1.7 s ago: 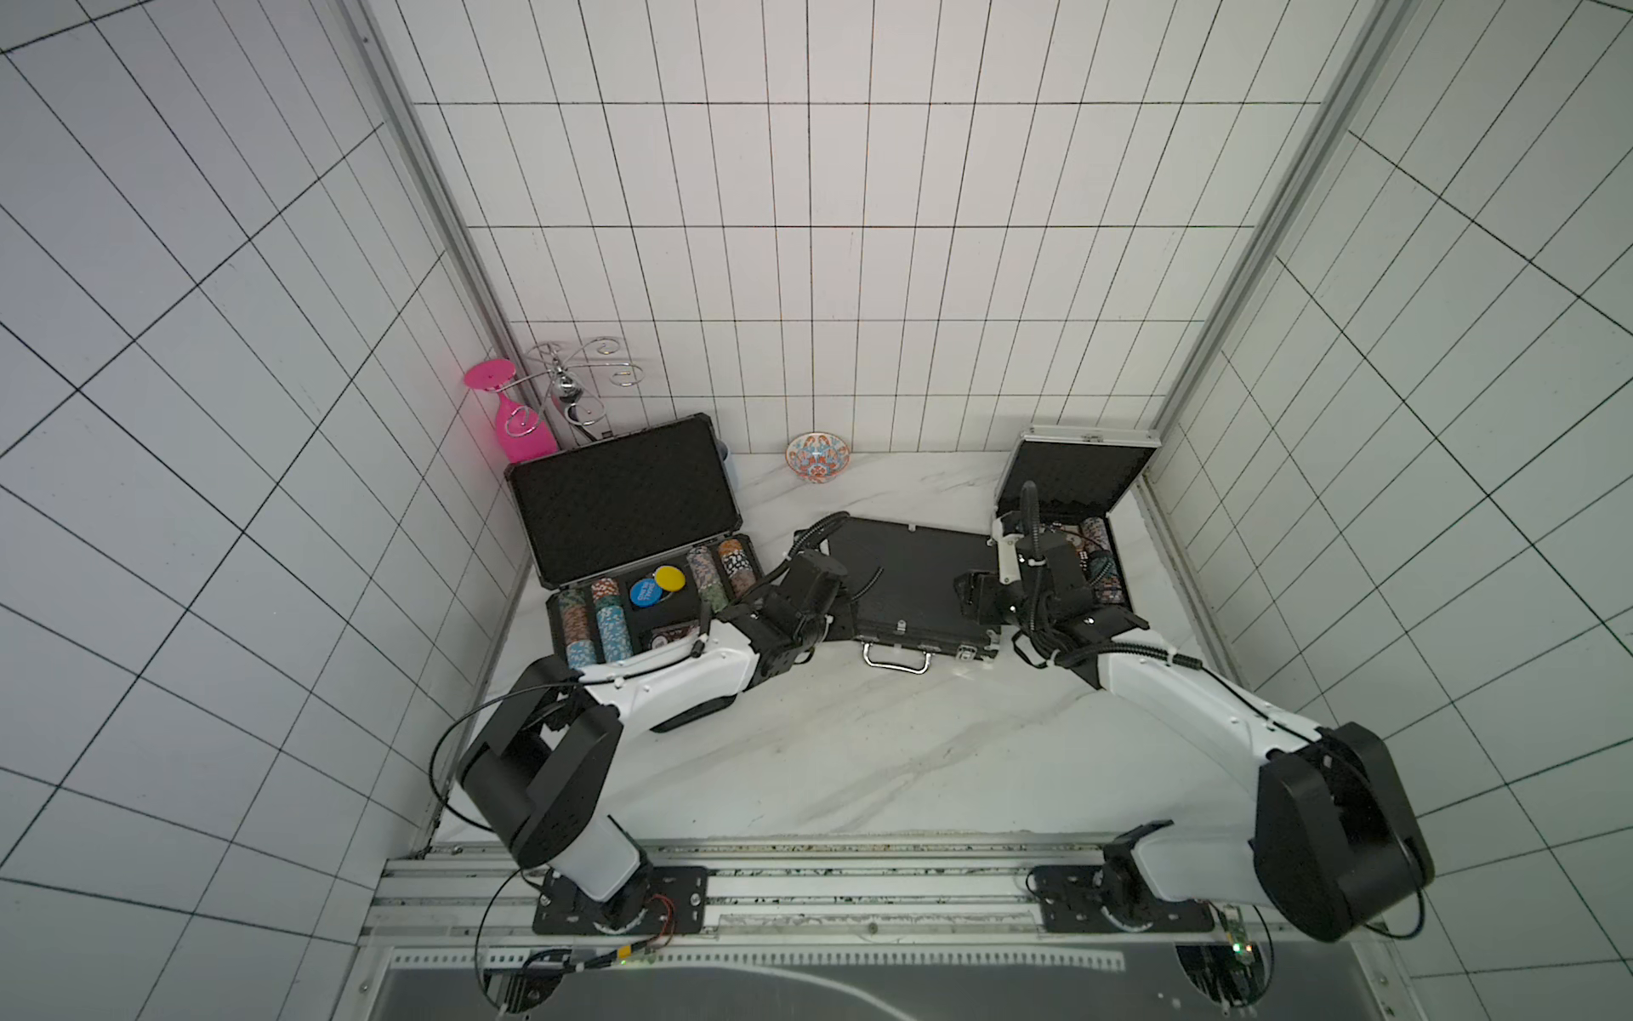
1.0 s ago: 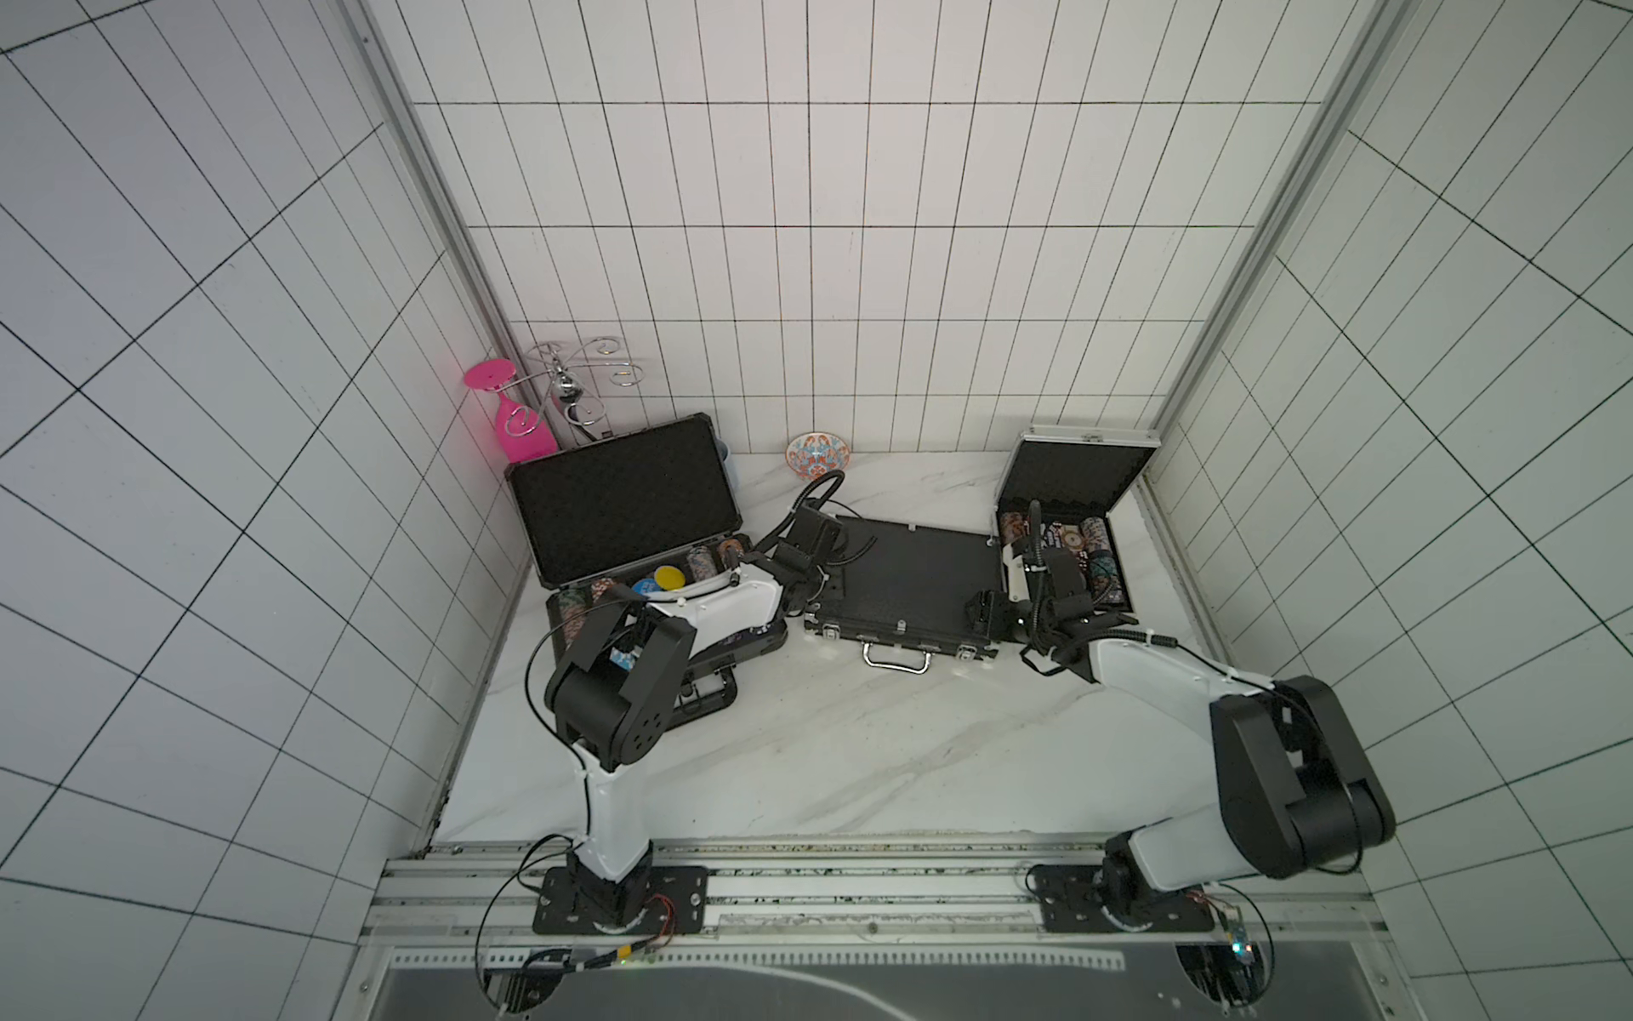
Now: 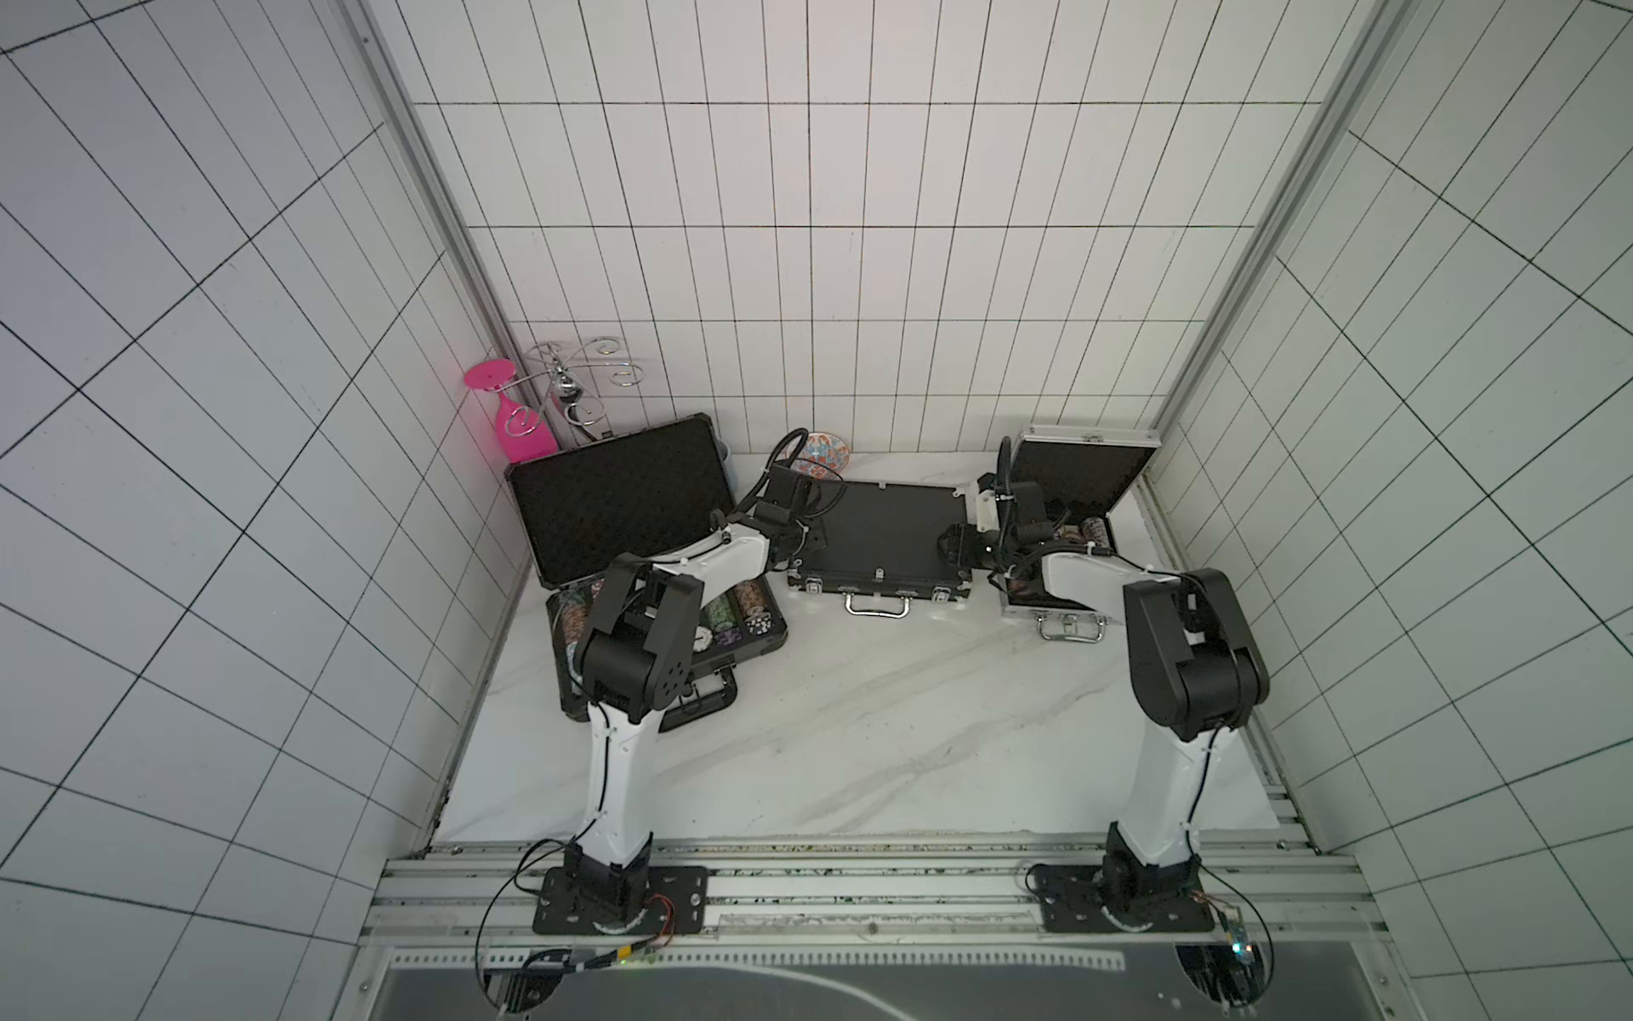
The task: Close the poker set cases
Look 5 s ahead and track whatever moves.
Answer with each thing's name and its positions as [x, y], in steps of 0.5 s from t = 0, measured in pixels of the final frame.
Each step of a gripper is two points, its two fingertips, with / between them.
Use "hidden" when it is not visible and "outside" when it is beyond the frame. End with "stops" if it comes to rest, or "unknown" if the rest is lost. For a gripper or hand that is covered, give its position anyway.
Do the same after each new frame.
small silver poker case: [1067, 526] [1067, 526] [1067, 526] [1067, 526] [1067, 526] [1064, 541] [1050, 573] [1041, 594] [1038, 606] stops
robot's left gripper: [797, 533]/[822, 528] [807, 515]/[839, 512] [838, 618]/[870, 622] [836, 615]/[868, 618] [832, 608]/[864, 611] [824, 600]/[856, 602] [825, 600]/[857, 602] [850, 608]/[881, 611] [902, 612]/[932, 617] [946, 623]/[976, 626] [962, 630]/[992, 635]
robot's right gripper: [937, 541]/[966, 544] [987, 513]/[1015, 516] [1002, 579]/[1023, 582] [1002, 589]/[1015, 591] [1001, 591]/[1005, 592] [996, 609]/[999, 609] [958, 641]/[972, 645] [983, 632]/[1011, 638] [1030, 545]/[1061, 553] [1063, 577]/[1097, 590] [1089, 615]/[1128, 637]

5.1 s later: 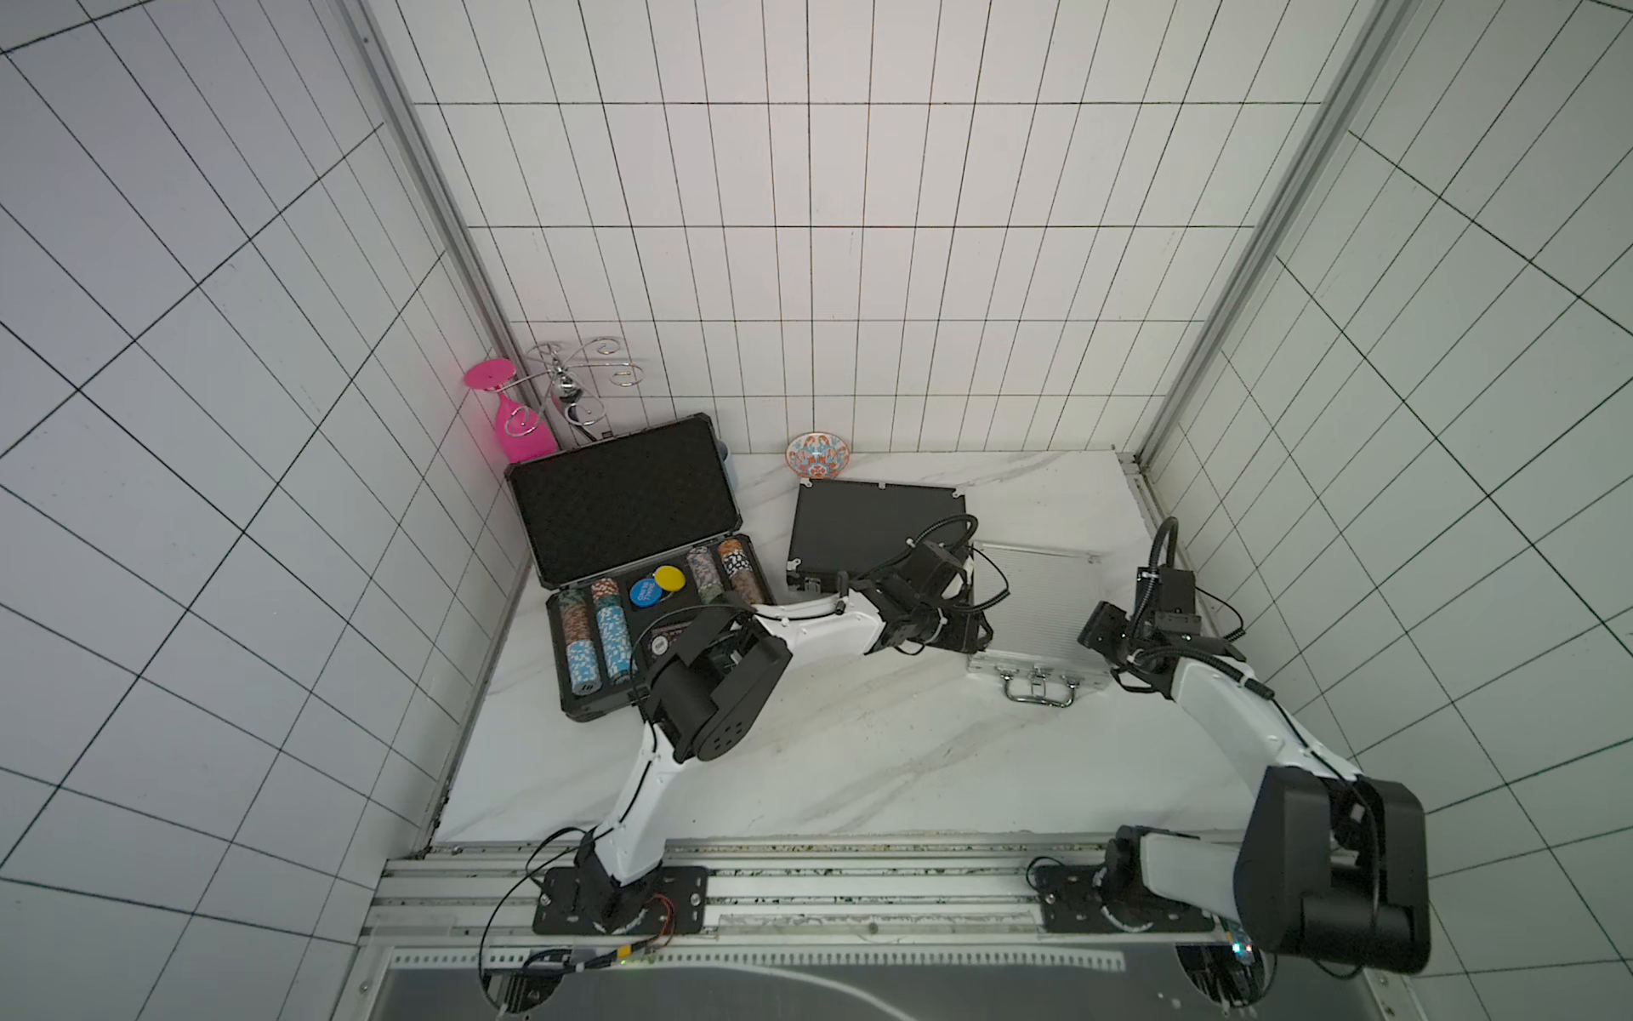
robot's left gripper: [964, 630]/[993, 636] [968, 617]/[994, 623] [962, 613]/[989, 621] [960, 617]/[981, 623] [942, 619]/[970, 627] [940, 659]/[967, 668] [973, 693]/[994, 699] [997, 678]/[1023, 680] [1004, 681]/[1040, 685] stops
robot's right gripper: [1089, 626]/[1127, 648] [1077, 644]/[1103, 661] [1063, 653]/[1100, 673] [1032, 626]/[1060, 630] [1018, 637]/[1041, 640] [1019, 636]/[1027, 637] [1018, 634]/[1025, 636] [1022, 633]/[1028, 635] stops

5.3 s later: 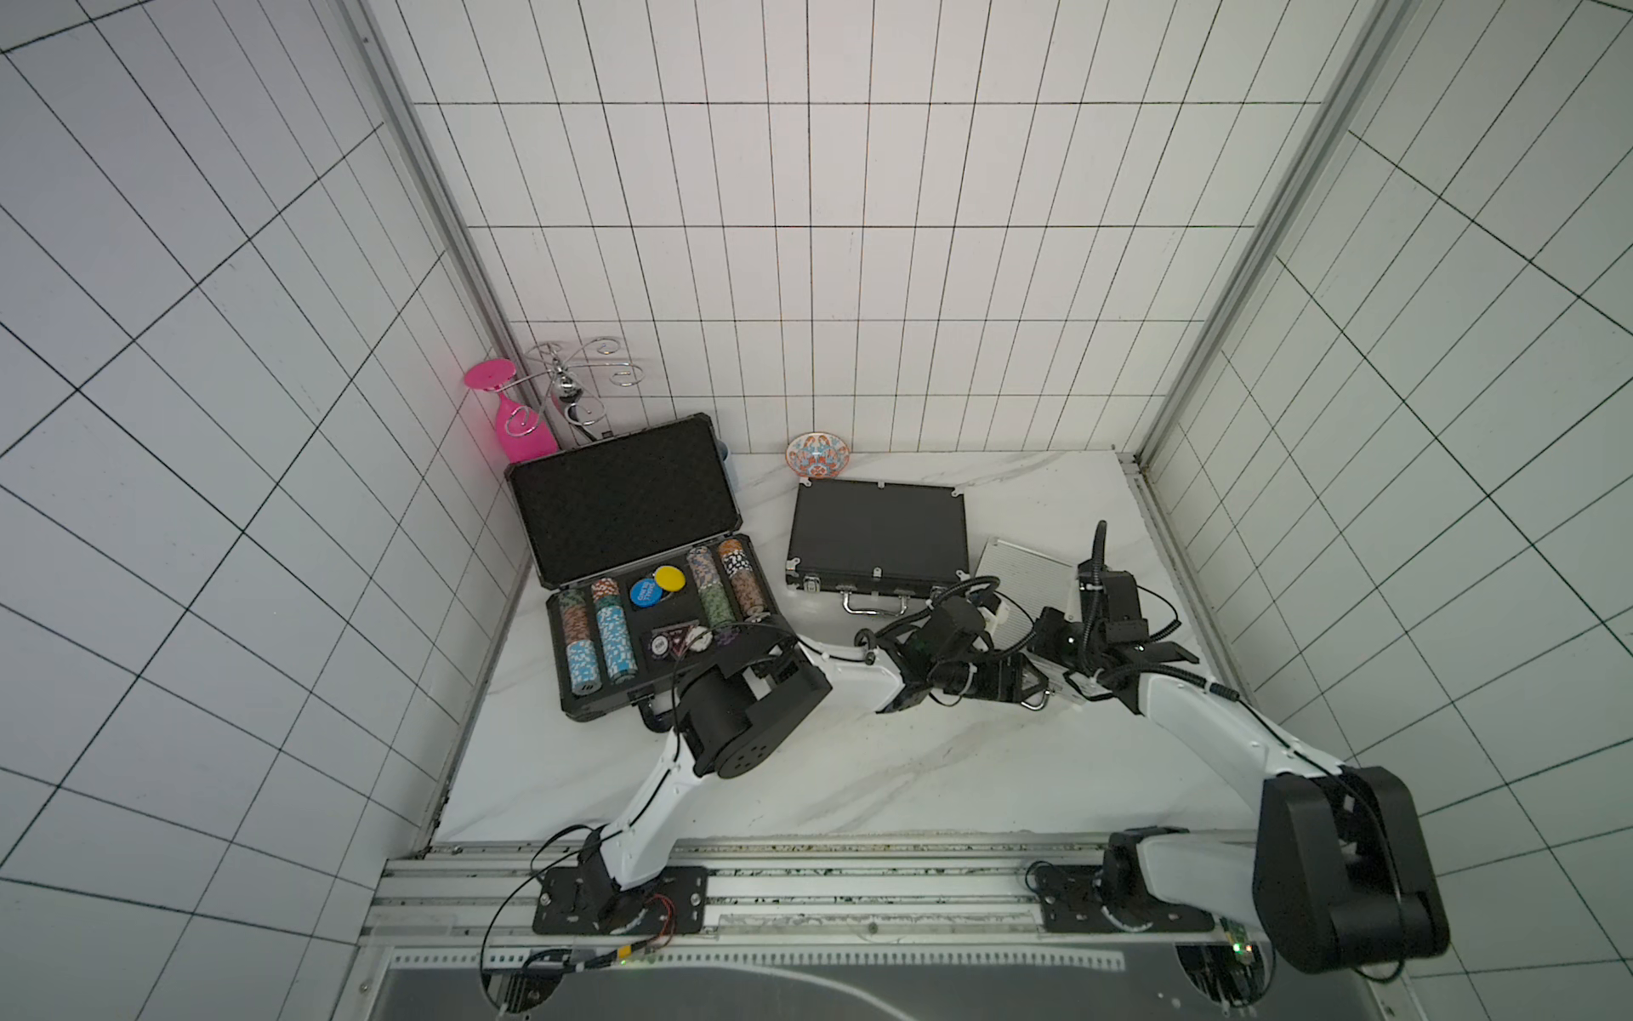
robot's left gripper: [1014, 680]/[1049, 684] [1015, 677]/[1051, 680] [1017, 676]/[1052, 677] [1017, 676]/[1052, 676] [1023, 667]/[1057, 668] [1016, 665]/[1051, 666] [1007, 655]/[1041, 660] [993, 684]/[1009, 688] stops

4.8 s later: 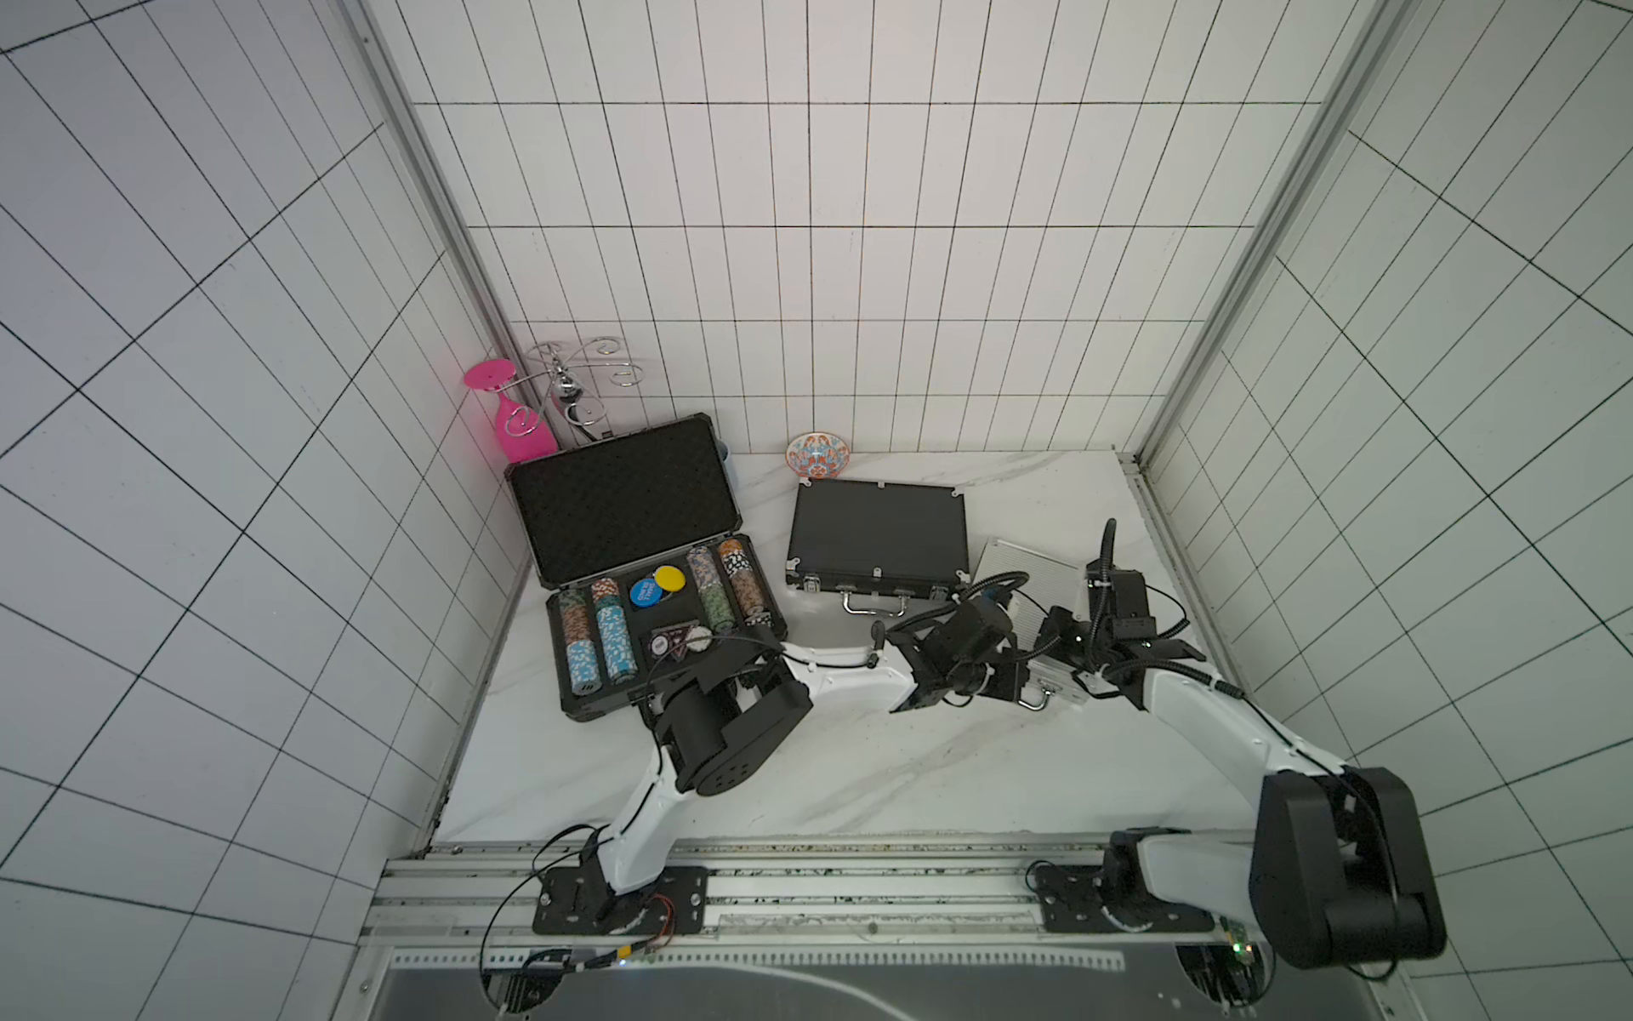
small silver poker case: [1033, 618] [1033, 618] [1033, 618] [1033, 618] [1033, 618] [1033, 618] [1033, 618] [1035, 618] [1054, 618] [1070, 616] [1071, 613]
robot's left gripper: [1030, 674]/[1031, 674] [1017, 687]/[1017, 687] [1016, 686]/[1016, 686] [1020, 685]/[1020, 685] [1023, 687]/[1024, 687] [1012, 666]/[1012, 666] [939, 610]/[975, 614] [952, 626]/[983, 633] [985, 645]/[1013, 650] [1012, 653]/[1040, 657] [968, 629]/[1003, 635]
robot's right gripper: [1044, 632]/[1048, 634] [1044, 630]/[1047, 632] [1043, 630]/[1047, 632] [1043, 630]/[1047, 632] [1043, 630]/[1046, 632] [1044, 630]/[1047, 632] [1045, 629]/[1067, 638] [1072, 628]/[1116, 649] [1078, 627]/[1119, 650] [1087, 600]/[1125, 623] [1101, 600]/[1135, 629]

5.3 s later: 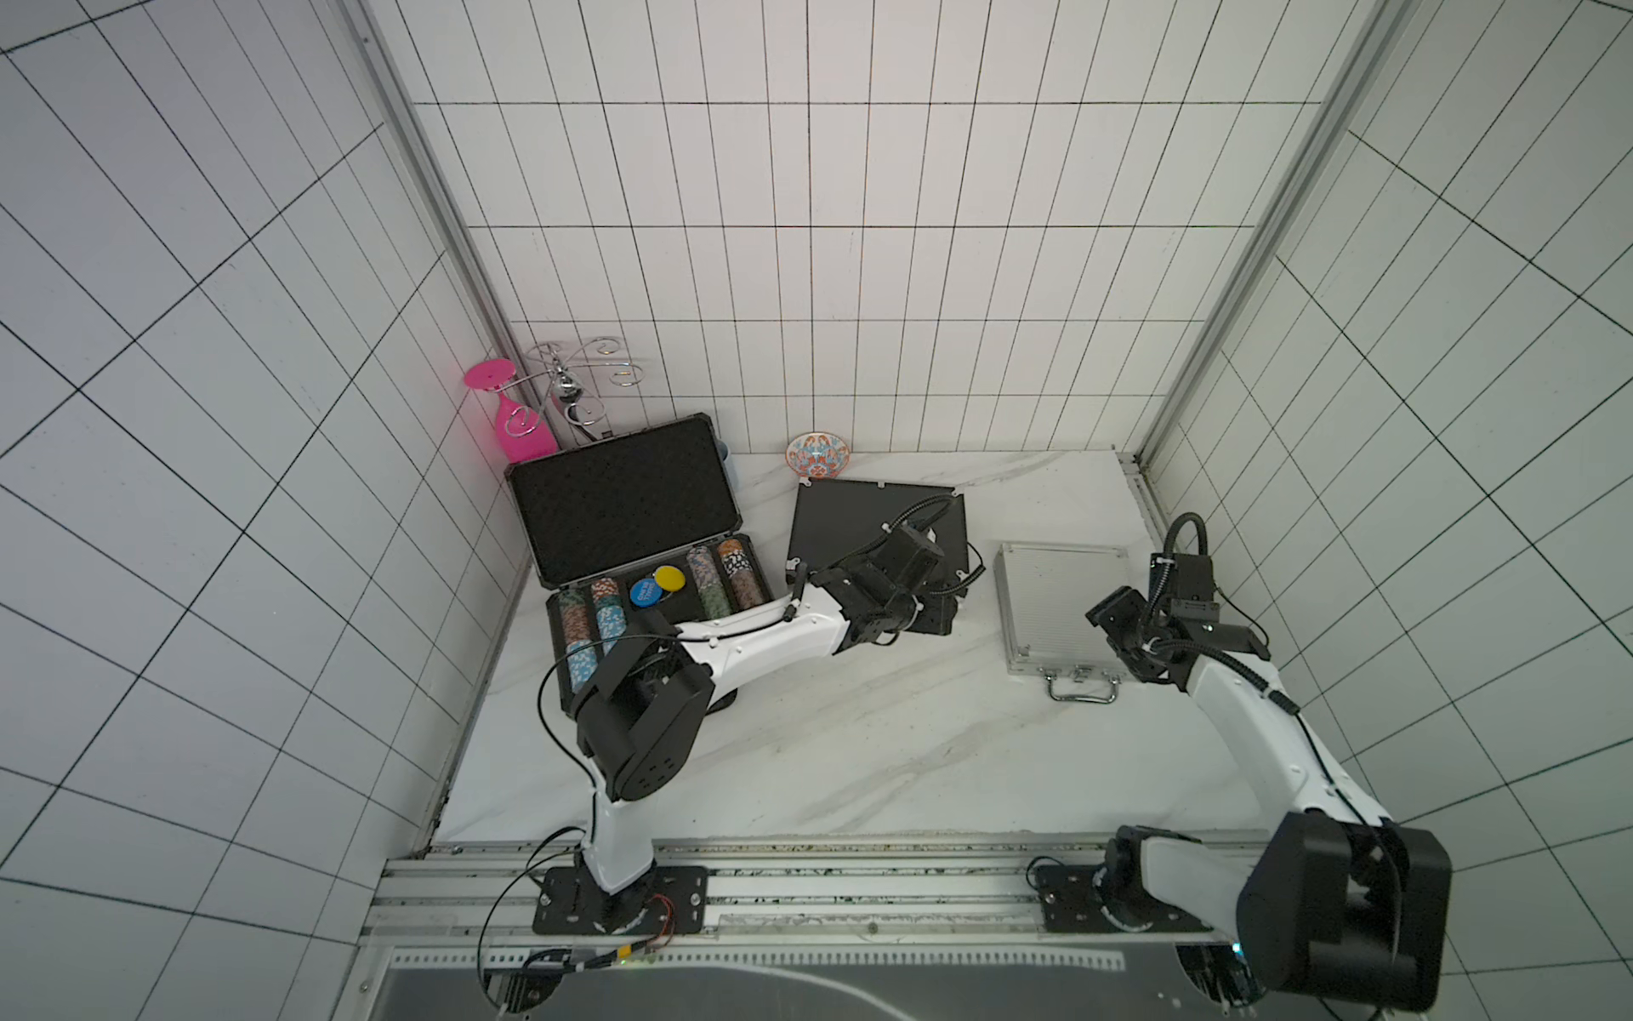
small silver poker case: [1069, 613] [1069, 613] [1061, 598] [1045, 568] [1033, 536] stops
robot's left gripper: [920, 603]/[956, 606] [888, 585]/[925, 587] [883, 582]/[919, 584] [876, 582]/[911, 583] [844, 581]/[879, 581] [828, 575]/[863, 574] [741, 567]/[778, 561] [577, 573]/[613, 544] [526, 571]/[553, 549] [503, 576]/[523, 559] [509, 577]/[528, 559]
robot's right gripper: [1096, 612]/[1125, 648] [1088, 632]/[1112, 672] [1085, 627]/[1100, 654] [1063, 592]/[1073, 618] [1052, 560]/[1060, 584] [1047, 547]/[1059, 577] [936, 489]/[964, 499] [778, 517]/[808, 508] [755, 488]/[784, 478] stops

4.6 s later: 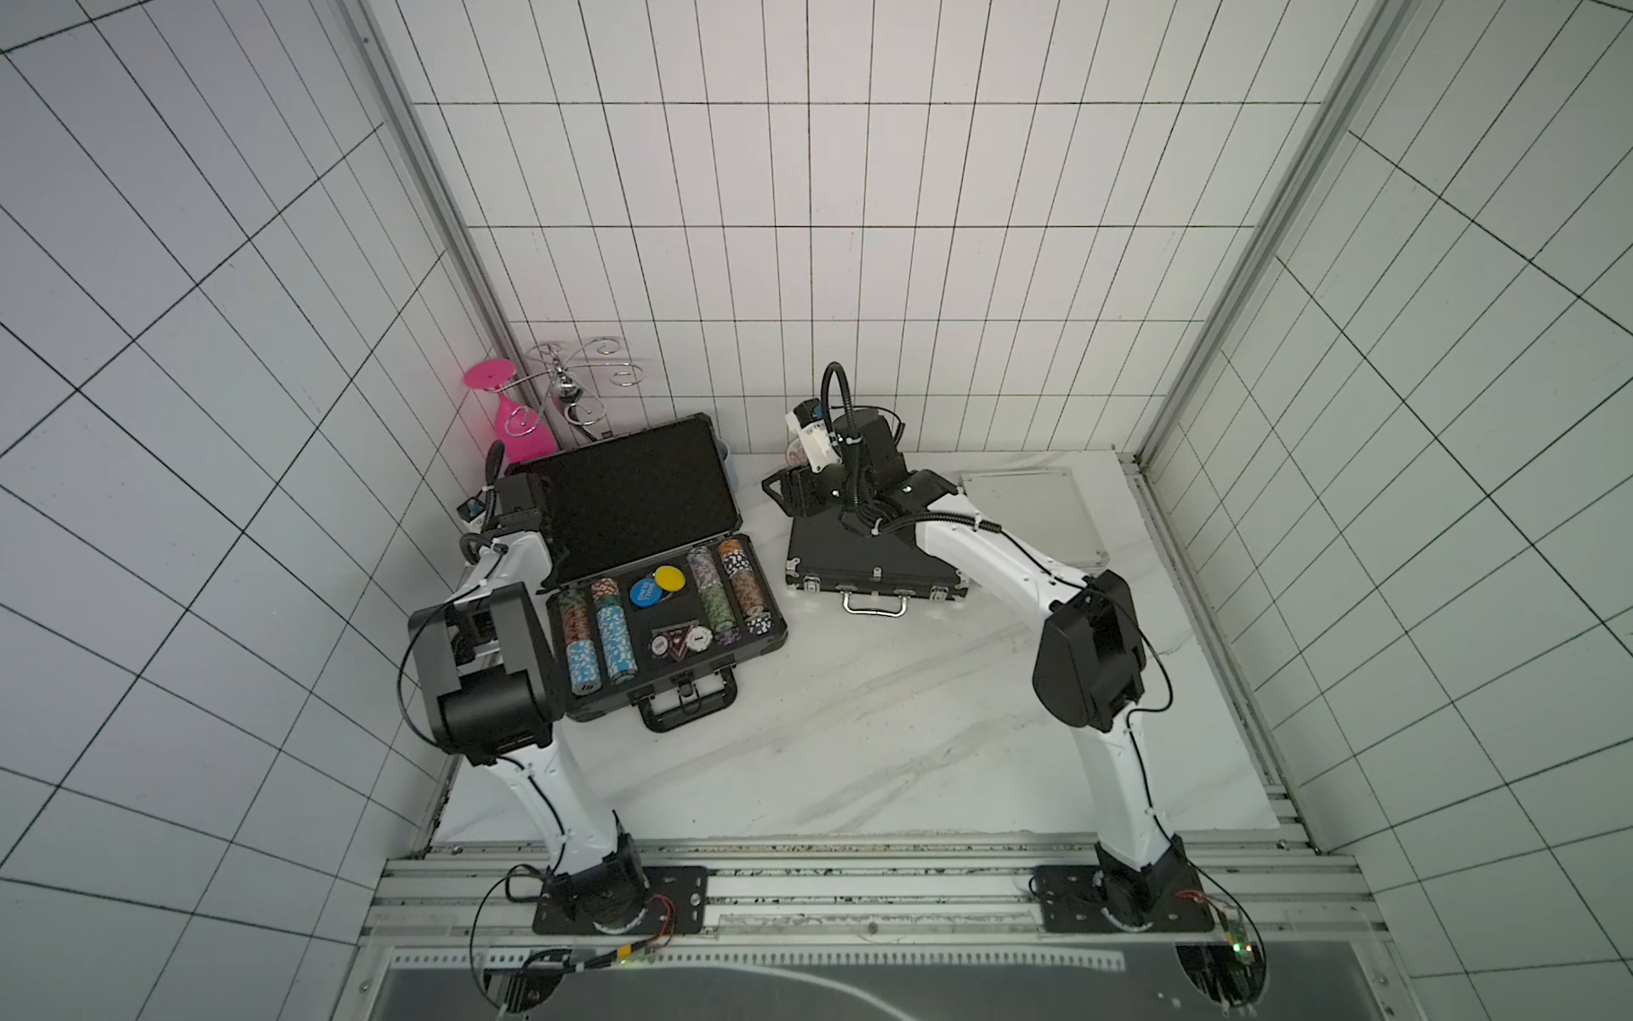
large black poker case: [646, 567] [646, 567] [646, 567] [646, 567] [650, 577] [655, 588] [660, 601] [648, 585] stops
robot's left gripper: [510, 578]/[529, 562] [507, 573]/[527, 554] [520, 561]/[538, 546] [526, 541]/[537, 533] [524, 539]/[530, 535] [529, 587]/[533, 583] [540, 627]/[557, 605] [568, 659]/[593, 628] [531, 585]/[572, 551] [511, 562]/[548, 538] [515, 575]/[542, 560]
robot's right gripper: [764, 483]/[793, 471] [753, 492]/[781, 479] [752, 499]/[781, 486] [765, 505]/[794, 491] [767, 511]/[796, 497] [773, 518]/[803, 506] [791, 510]/[825, 500] [791, 514]/[824, 506] stops

